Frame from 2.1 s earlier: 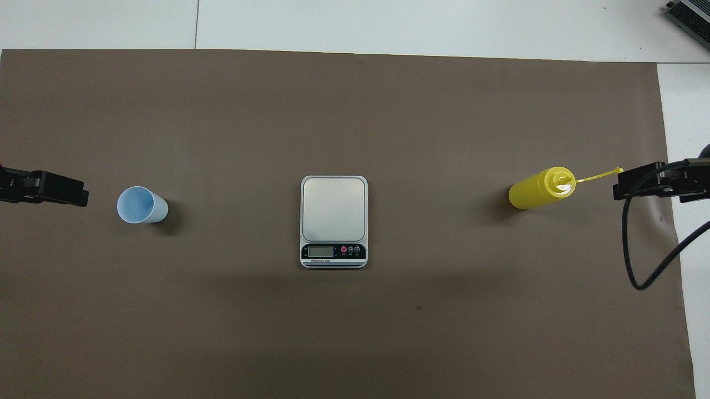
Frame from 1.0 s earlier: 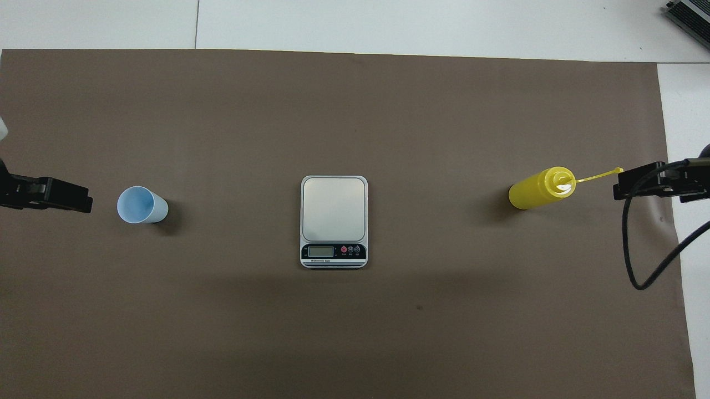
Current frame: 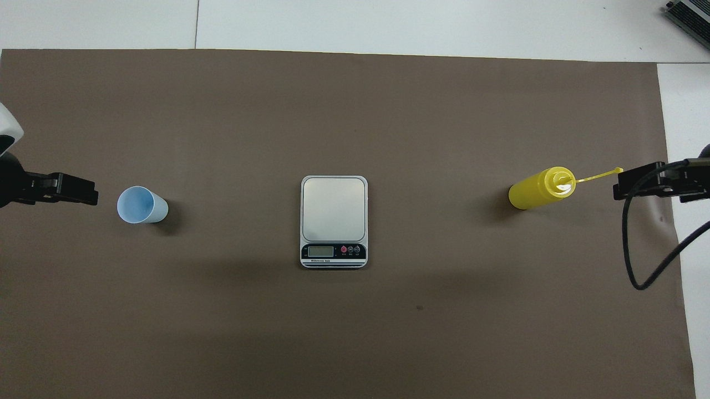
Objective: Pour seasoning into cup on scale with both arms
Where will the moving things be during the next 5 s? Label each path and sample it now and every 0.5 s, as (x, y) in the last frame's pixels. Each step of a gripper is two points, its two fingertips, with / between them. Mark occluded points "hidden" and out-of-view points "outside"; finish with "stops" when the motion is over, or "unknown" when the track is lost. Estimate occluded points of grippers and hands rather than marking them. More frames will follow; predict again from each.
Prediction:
light blue cup: (142, 205) (142, 205) (142, 205) (142, 205) (142, 205) (142, 208) (142, 192) (213, 179) (287, 183) (318, 197) (328, 207)
robot's left gripper: (90, 197)/(30, 197) (110, 192)/(61, 200) (136, 205)/(92, 215) (141, 206)/(100, 216) (142, 208)/(111, 215) (128, 210)/(126, 211) (120, 196)/(119, 196) (199, 184)/(197, 185) (279, 188)/(278, 189) (320, 210)/(319, 211) (315, 211)/(313, 211)

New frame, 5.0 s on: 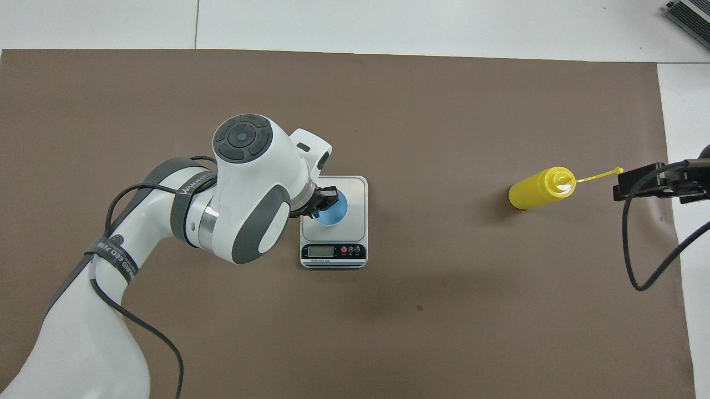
robot's left gripper: (315, 211)/(313, 211) (317, 211)/(315, 212) (321, 213)/(319, 213) (326, 210)/(309, 213) (289, 159)/(244, 172) (208, 154)/(155, 161) (124, 170)/(68, 166) (66, 187)/(7, 180) (62, 200)/outside (63, 203)/outside (82, 204)/(19, 198)
robot's right gripper: (682, 195)/(619, 192) (681, 199)/(619, 196) (677, 205)/(615, 202) (675, 203)/(613, 201) (672, 201)/(611, 200) (665, 201)/(612, 211) (641, 189)/(604, 211) (608, 192)/(582, 220) (582, 189)/(558, 217) (560, 180)/(535, 208) (537, 179)/(514, 204)

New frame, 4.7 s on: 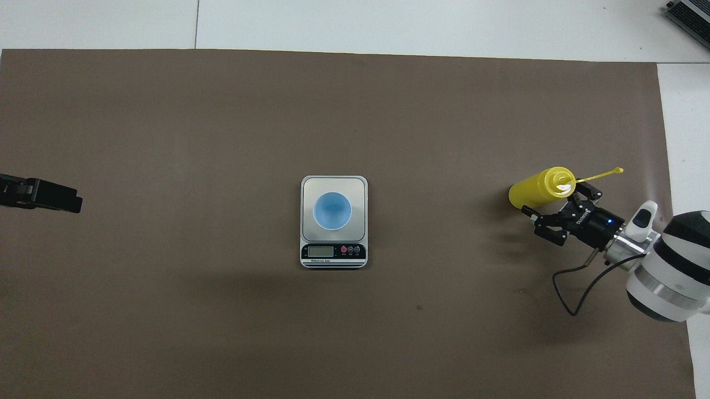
yellow squeeze bottle: (541, 188) (540, 188) (541, 185) (546, 173) (534, 169) (505, 163) (463, 158) (443, 143) (416, 145) (401, 160) (402, 173)
robot's left gripper: (73, 204)/(9, 199) (82, 202)/(19, 197) (83, 202)/(20, 196) (91, 205)/(28, 198) (91, 205)/(28, 198) (88, 205)/(26, 199) (82, 204)/(19, 199) stops
robot's right gripper: (546, 180)/(522, 206) (539, 173)/(517, 199) (532, 173)/(517, 189) (536, 163)/(523, 177) (523, 160)/(510, 176) (500, 155)/(486, 173) (461, 155)/(447, 173) (445, 142)/(431, 161) (433, 141)/(421, 162) (414, 146)/(409, 169) (408, 155)/(410, 177)

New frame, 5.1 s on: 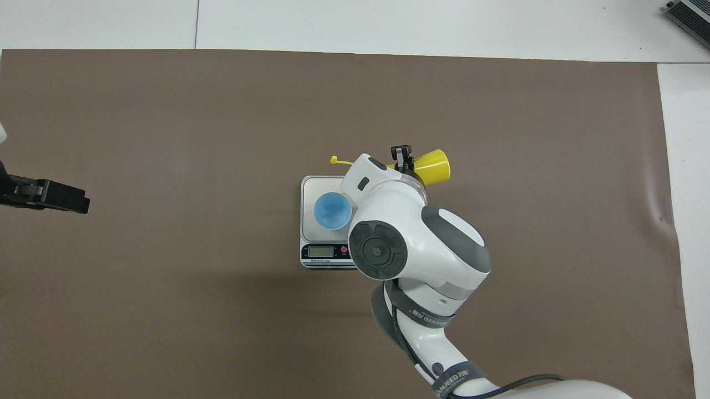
yellow squeeze bottle: (402, 176) (402, 176) (392, 186) (394, 189) (396, 199) (394, 204) (399, 194) (404, 190) (414, 191) (446, 180) (509, 158)
robot's right gripper: (409, 158)/(412, 180) (408, 156)/(414, 177) (398, 165)/(405, 184) (401, 165)/(410, 184) (399, 180)/(410, 198) (398, 184)/(409, 201) (404, 174)/(414, 192) (413, 168)/(416, 188) (426, 173)/(422, 195) (457, 172)/(449, 196) (512, 152)/(503, 177)

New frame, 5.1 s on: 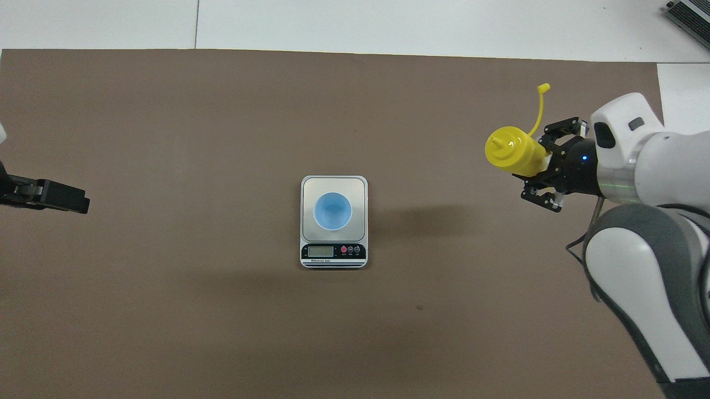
yellow squeeze bottle: (521, 154) (561, 154) (560, 180) (544, 185) (531, 190) (535, 191) stops
robot's right gripper: (523, 149)/(514, 173) (553, 147)/(545, 171) (546, 167)/(538, 189) (529, 173)/(521, 193) (518, 177)/(509, 195) (527, 172)/(512, 201) (541, 170)/(522, 206) (570, 195)/(557, 232) (610, 195)/(598, 236) (649, 186)/(626, 226) (666, 167)/(627, 193)

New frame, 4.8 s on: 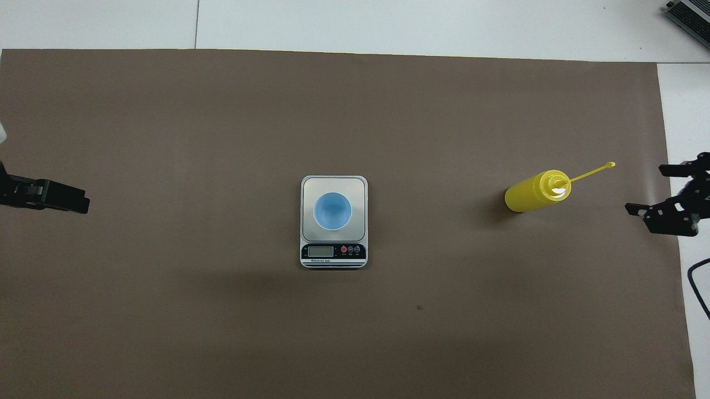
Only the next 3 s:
robot's right gripper: (662, 170)/(630, 205) (684, 158)/(631, 178) (683, 146)/(620, 161) (671, 164)/(609, 161) (663, 186)/(602, 178) (660, 179)/(600, 171) (649, 184)/(588, 179)

